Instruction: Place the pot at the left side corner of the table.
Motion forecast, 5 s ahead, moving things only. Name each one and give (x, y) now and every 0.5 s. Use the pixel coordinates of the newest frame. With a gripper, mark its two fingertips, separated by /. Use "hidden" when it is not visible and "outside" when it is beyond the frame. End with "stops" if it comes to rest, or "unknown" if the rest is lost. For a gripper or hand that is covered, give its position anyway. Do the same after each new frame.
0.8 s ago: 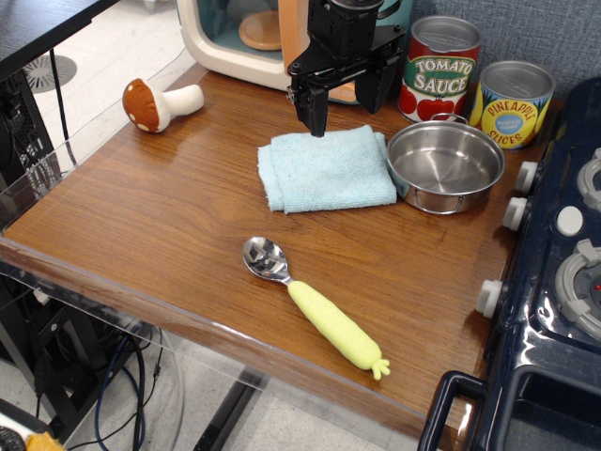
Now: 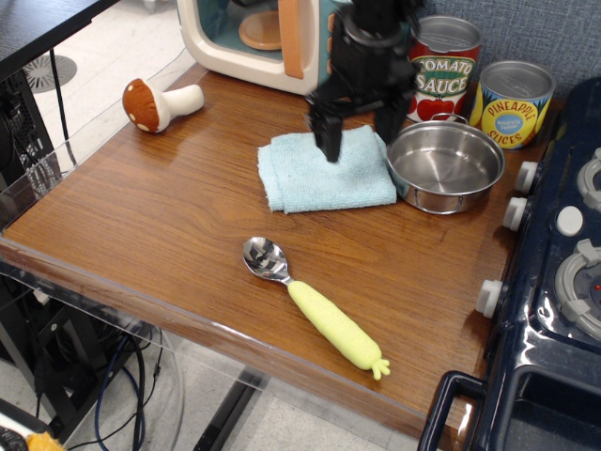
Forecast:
small steel pot: (445, 166) (445, 166) (450, 166) (460, 160) (414, 159) (353, 160) (240, 169) (162, 182) (116, 188) stops
black robot gripper: (332, 161)/(388, 143) (371, 165)/(431, 152) (383, 172)/(436, 163) (397, 174)/(425, 169) (354, 175)/(372, 169) (295, 177)/(309, 169) (182, 193)/(195, 182) (112, 216)/(124, 204) (70, 231)/(85, 218) (67, 244)/(100, 217) (57, 219)/(109, 183)

